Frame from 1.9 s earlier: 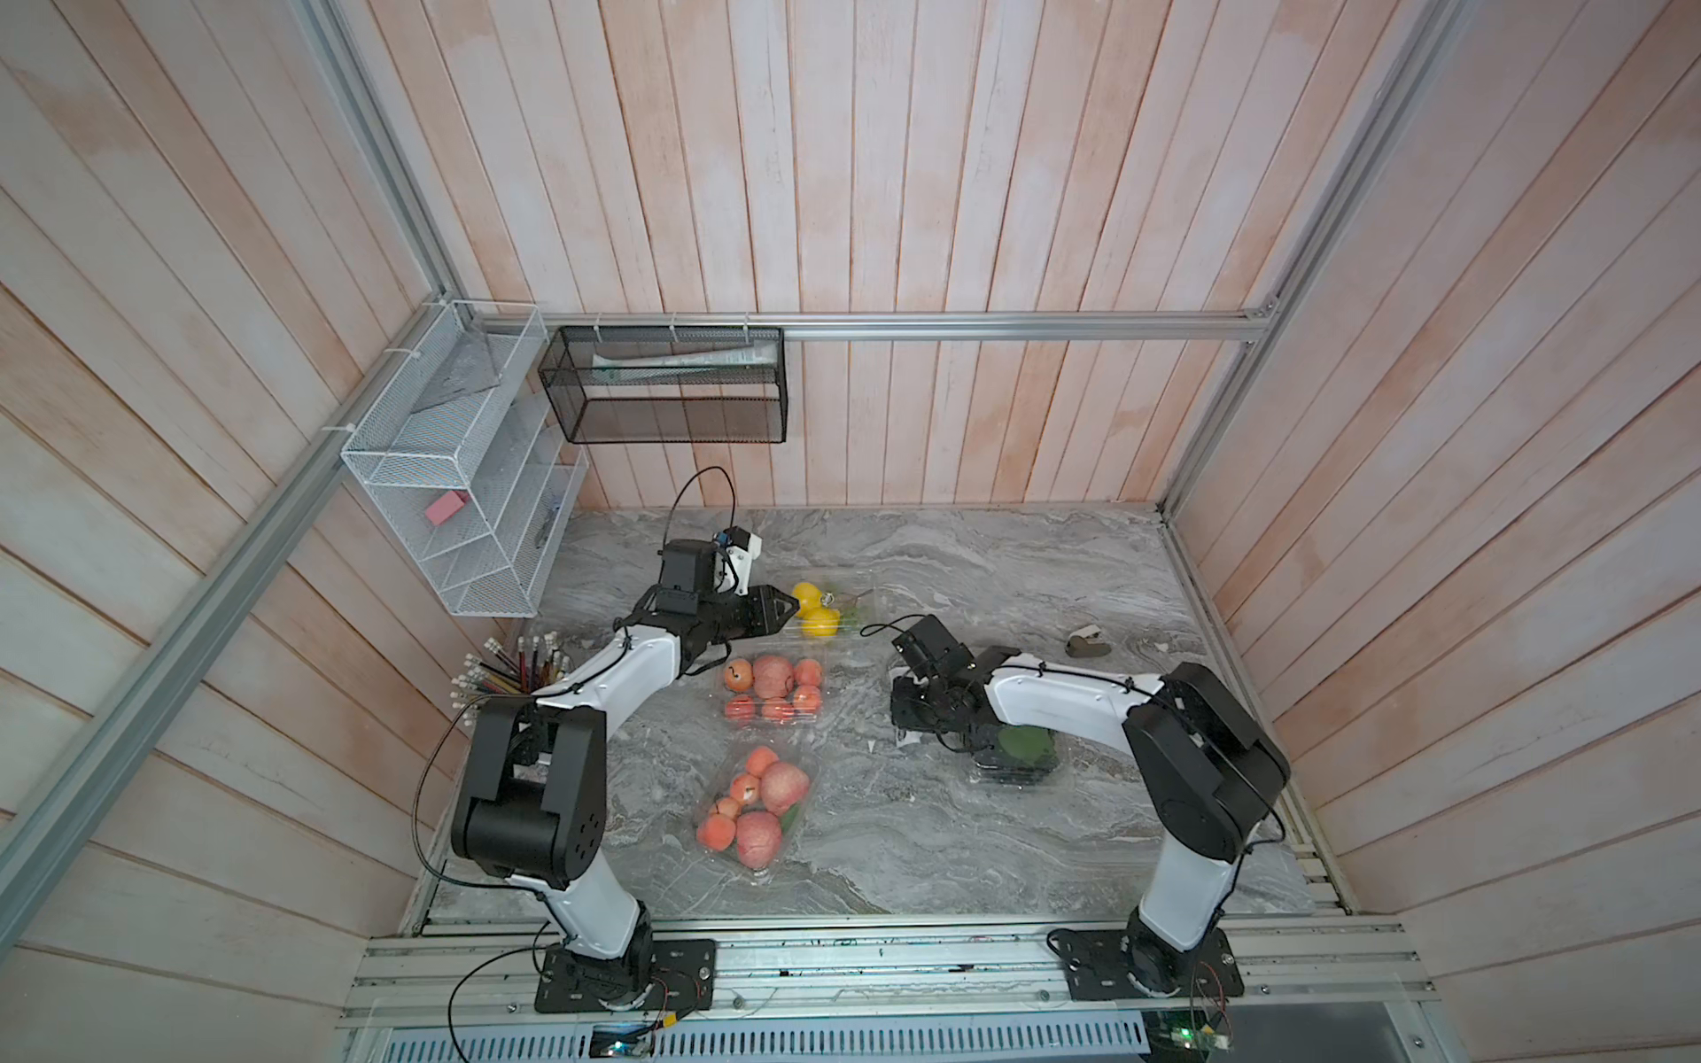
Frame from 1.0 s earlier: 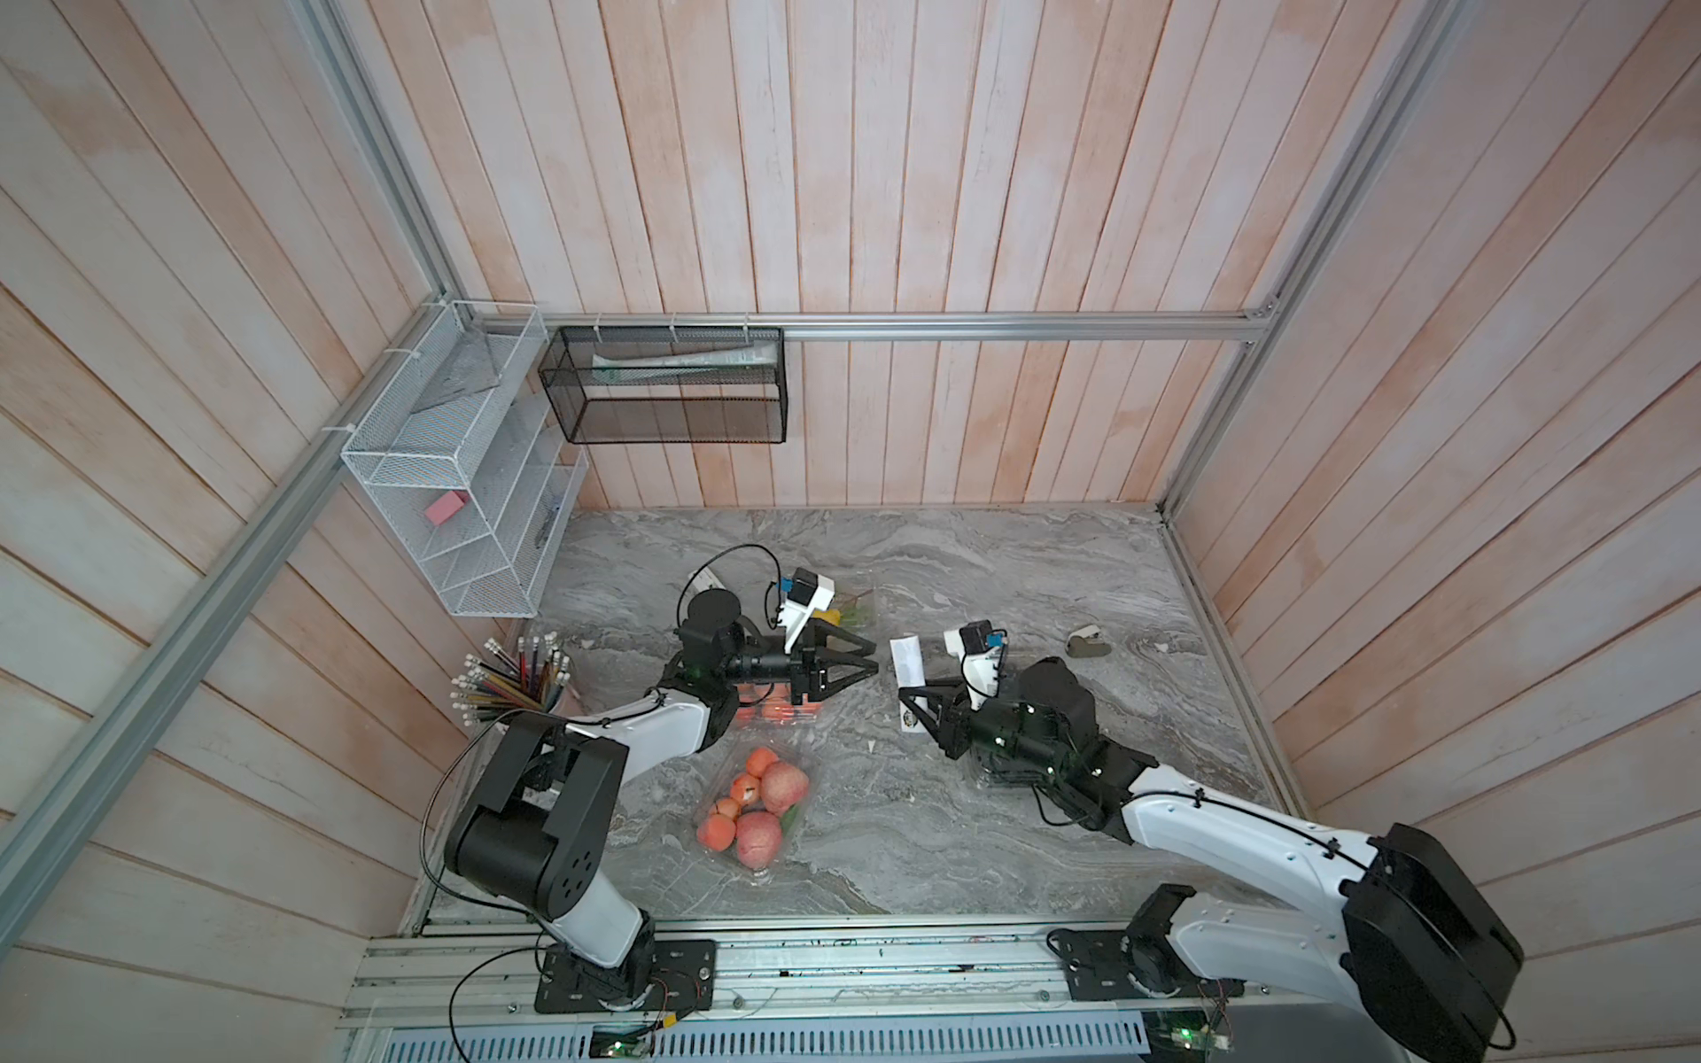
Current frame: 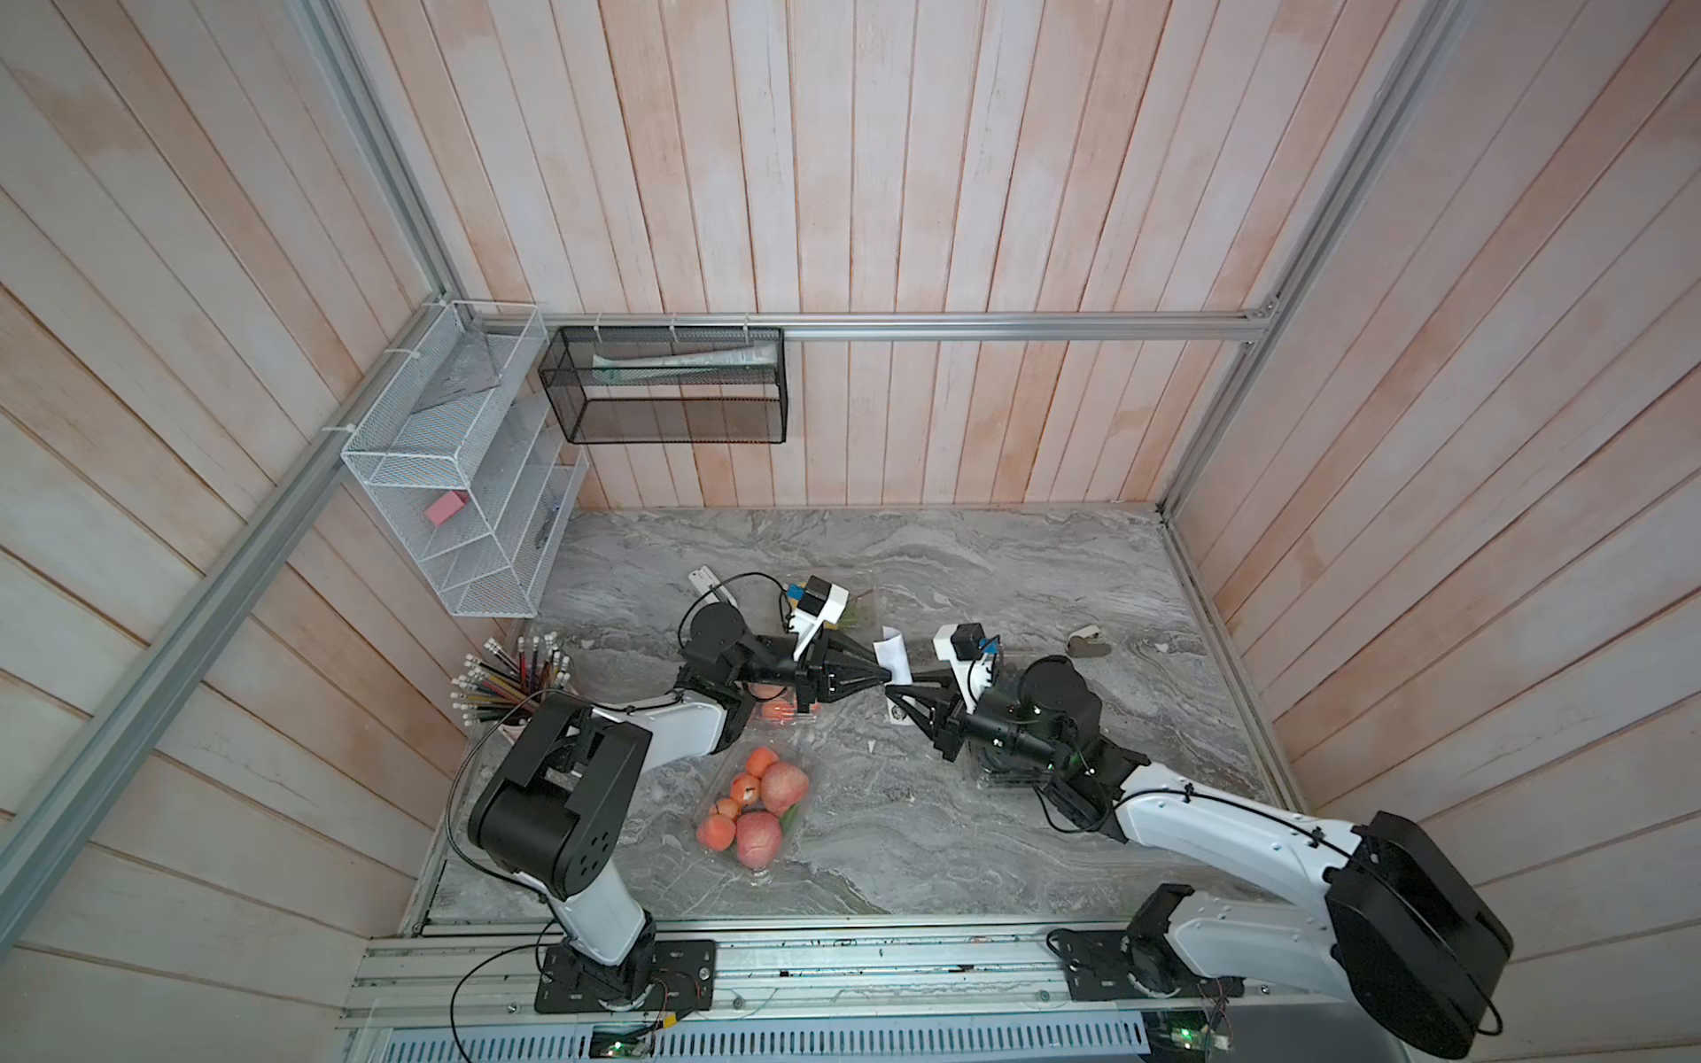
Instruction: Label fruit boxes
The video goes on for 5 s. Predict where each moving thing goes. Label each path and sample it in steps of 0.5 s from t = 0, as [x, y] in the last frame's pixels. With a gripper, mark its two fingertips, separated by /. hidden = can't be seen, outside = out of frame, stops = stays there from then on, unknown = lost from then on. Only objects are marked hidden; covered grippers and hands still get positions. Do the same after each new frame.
white sticker sheet: [896, 678] [898, 670] [909, 680] [914, 692] [917, 696] [919, 698] [923, 697] [929, 694] [930, 689] [934, 692] [941, 698]
small round sticker: hidden [890, 691] [898, 699] [900, 709] [901, 712] [903, 712] [906, 710] [910, 705] [909, 702] [915, 710] [923, 712]
robot's left gripper: [891, 667]/[890, 675] [888, 670]/[888, 670] [894, 685]/[894, 685] [896, 696]/[896, 696] [899, 698]/[899, 698] [899, 697]/[899, 697] [900, 692]/[899, 701] [901, 694]/[899, 707] [902, 702]/[902, 702] stops
robot's right gripper: [887, 688]/[892, 681] [908, 690]/[930, 657] [938, 706]/[959, 661] [917, 726]/[922, 687] [921, 717]/[924, 688] [917, 714]/[918, 693] [915, 707]/[915, 706] stops

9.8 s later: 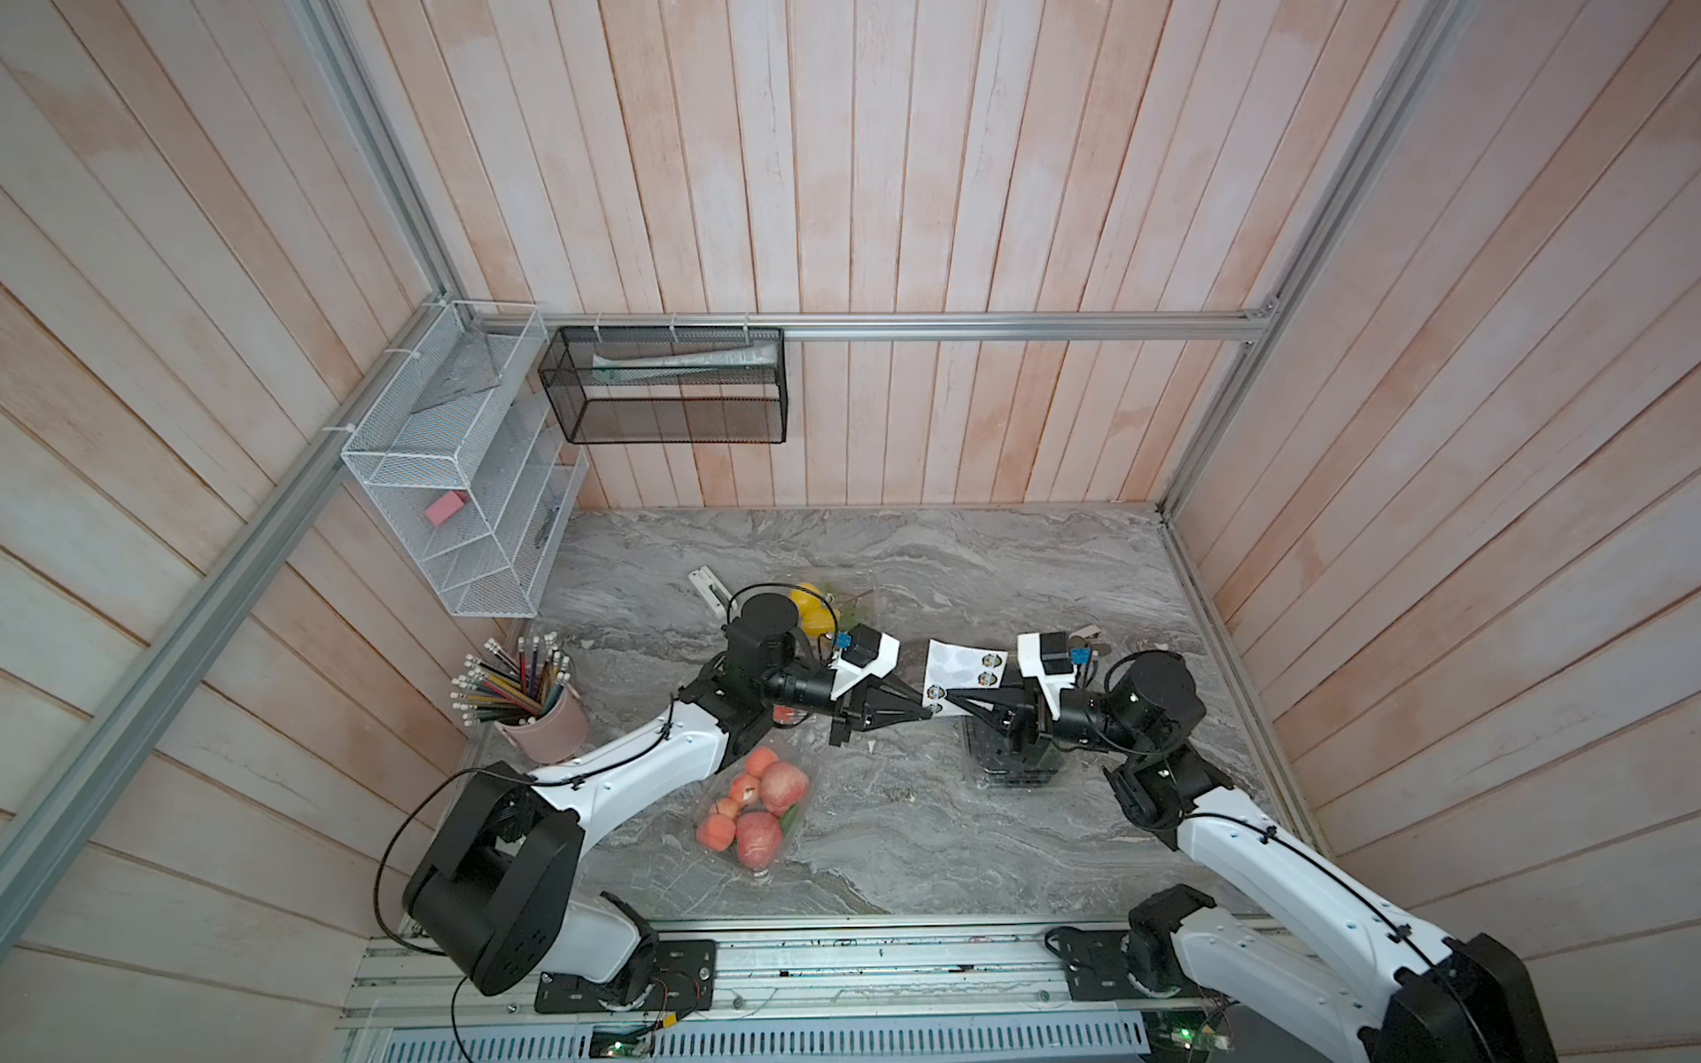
white sticker sheet: [962, 680] [962, 680] [964, 676] [963, 667] [958, 641] stops
small round sticker: [936, 694] [937, 696] [940, 692] [941, 674] [939, 657] stops
robot's left gripper: [932, 706]/[931, 715] [932, 711]/[932, 711] [933, 706]/[933, 706] [932, 679]/[932, 679] [928, 663]/[928, 663] stops
robot's right gripper: [947, 690]/[947, 690] [945, 694]/[945, 694] [952, 700]/[956, 678] [985, 699]/[994, 676] [1014, 673]/[1031, 654] [955, 693]/[963, 673] [939, 674]/[946, 654] stops

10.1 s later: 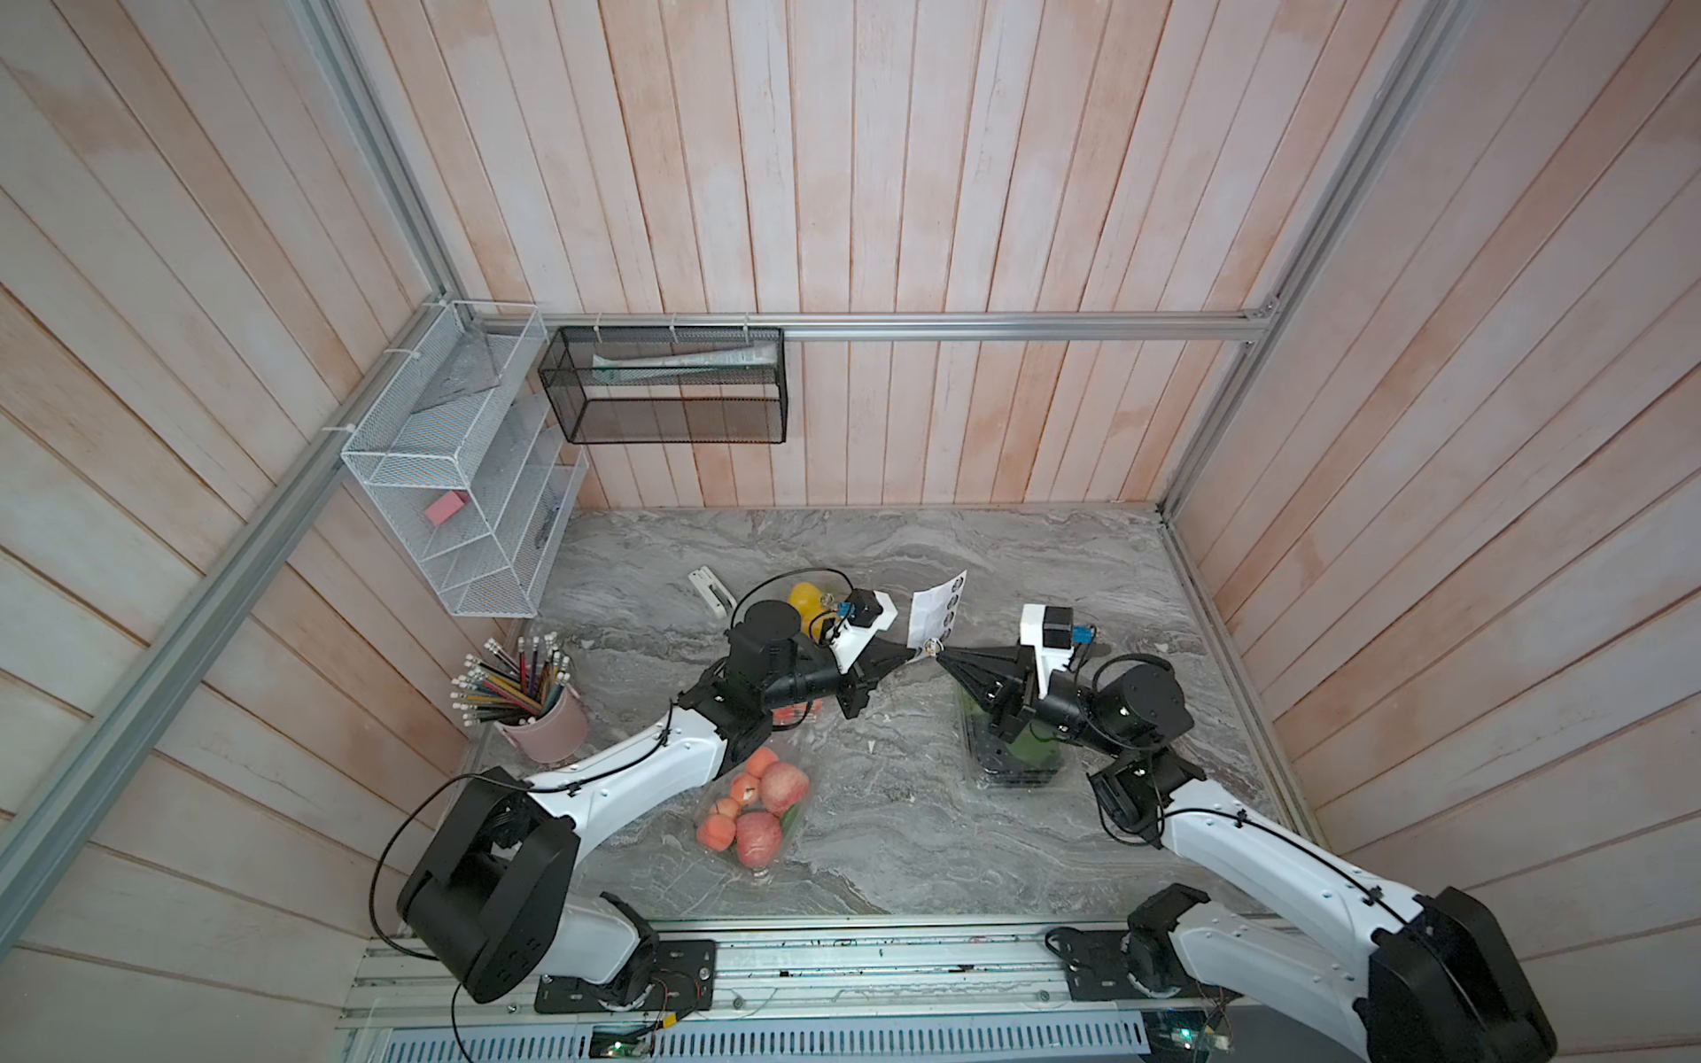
white sticker sheet: [933, 614] [905, 685] [888, 710] stops
small round sticker: [933, 648] [939, 643] [944, 646] [937, 648] [885, 640] [816, 644] [765, 653] [767, 674] stops
robot's left gripper: [913, 652]/[913, 652] [899, 718]/[899, 718] [892, 731]/[892, 731] [868, 722]/[888, 724] [817, 654]/[837, 651] [745, 621]/[761, 616] [740, 644]/[755, 639] [748, 665]/[758, 661] [761, 672]/[761, 672] stops
robot's right gripper: [940, 653]/[940, 653] [947, 650]/[947, 650] [951, 652]/[951, 652] [950, 658]/[950, 658] [891, 649]/[891, 649] [794, 642]/[794, 642] [766, 657]/[766, 657] [767, 683]/[767, 683] [771, 688]/[771, 688] stops

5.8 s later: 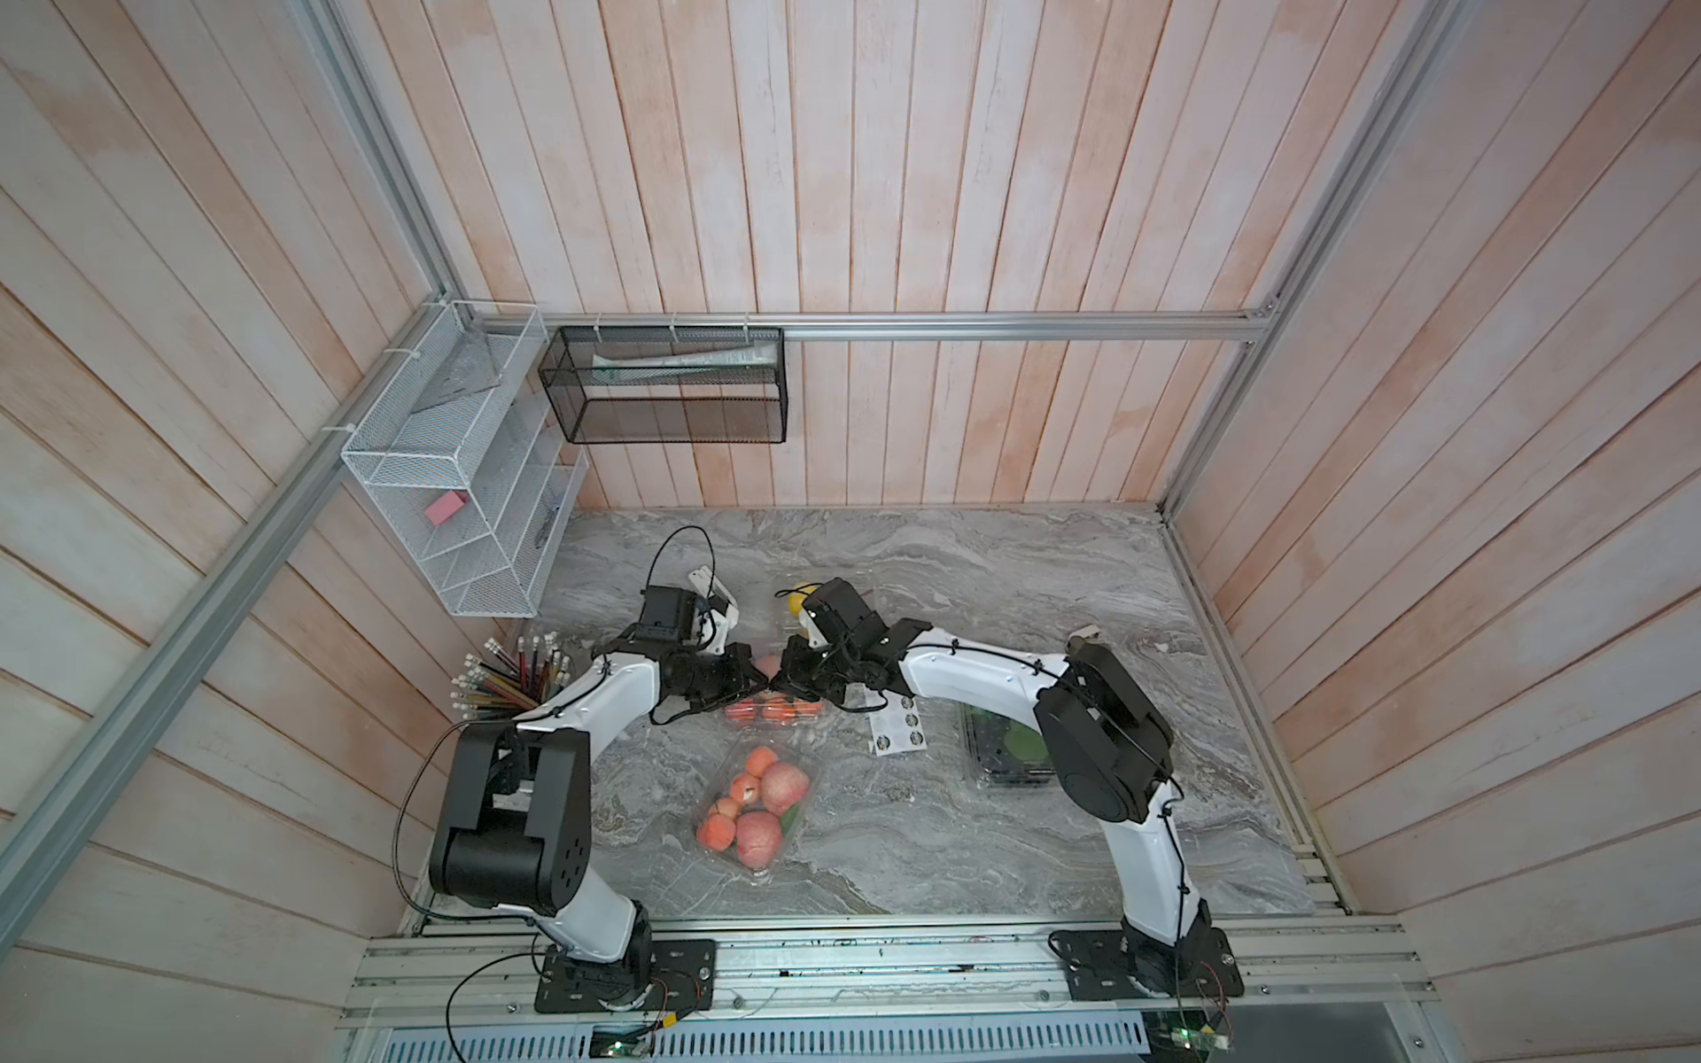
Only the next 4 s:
white sticker sheet: [896, 715] [896, 715] [896, 715] [896, 715] [899, 710] [905, 691] [905, 654] [891, 643] [888, 643]
robot's left gripper: [768, 684]/[768, 684] [772, 675]/[776, 673] [767, 665]/[773, 662] [766, 665]/[772, 663] [766, 665]/[772, 663] [795, 680]/[800, 679] [860, 700]/[866, 711] [876, 691]/[880, 705] [884, 691]/[885, 699]
robot's right gripper: [770, 686]/[770, 686] [804, 662]/[834, 671] [876, 732]/[924, 729] [870, 730]/[918, 724] [881, 726]/[904, 723] [891, 709]/[905, 710] [895, 659]/[903, 658] [883, 660]/[888, 656] [877, 661]/[881, 658]

